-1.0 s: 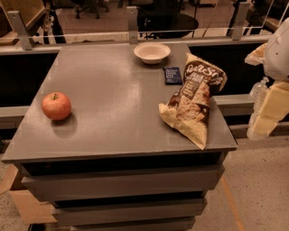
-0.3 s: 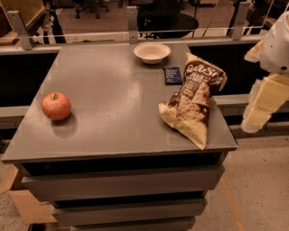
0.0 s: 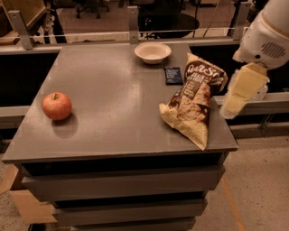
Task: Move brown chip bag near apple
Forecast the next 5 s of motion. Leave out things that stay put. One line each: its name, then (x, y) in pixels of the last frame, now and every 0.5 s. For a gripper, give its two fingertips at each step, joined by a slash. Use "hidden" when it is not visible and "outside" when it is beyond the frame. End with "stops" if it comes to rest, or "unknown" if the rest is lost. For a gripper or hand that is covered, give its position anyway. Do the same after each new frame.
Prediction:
brown chip bag: (193, 99) (193, 99) (194, 100) (195, 102) (194, 98) (192, 91) (191, 84) (184, 82) (162, 73) (142, 71) (128, 75)
robot gripper: (227, 115)/(235, 58) (196, 105)/(218, 58) (178, 106)/(205, 65) (171, 108)/(199, 72) (172, 104)/(196, 76) (177, 97)/(193, 78) (182, 90)/(190, 81) (175, 88)/(183, 79) (153, 83)/(161, 73) (134, 83)/(141, 73) (120, 86)/(126, 76)

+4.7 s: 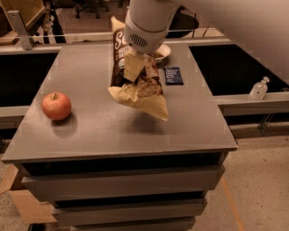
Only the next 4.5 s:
brown chip bag: (137, 71) (124, 77) (115, 84) (110, 90) (109, 93) (109, 93) (109, 93) (104, 96) (99, 98) (99, 98)
robot gripper: (129, 83)/(135, 74) (116, 88)/(122, 78) (107, 94)/(113, 84) (102, 100)/(107, 89) (101, 102)/(105, 92) (101, 102)/(105, 92) (101, 102)/(105, 92) (99, 107)/(107, 82) (98, 111)/(110, 71) (100, 111)/(112, 69)

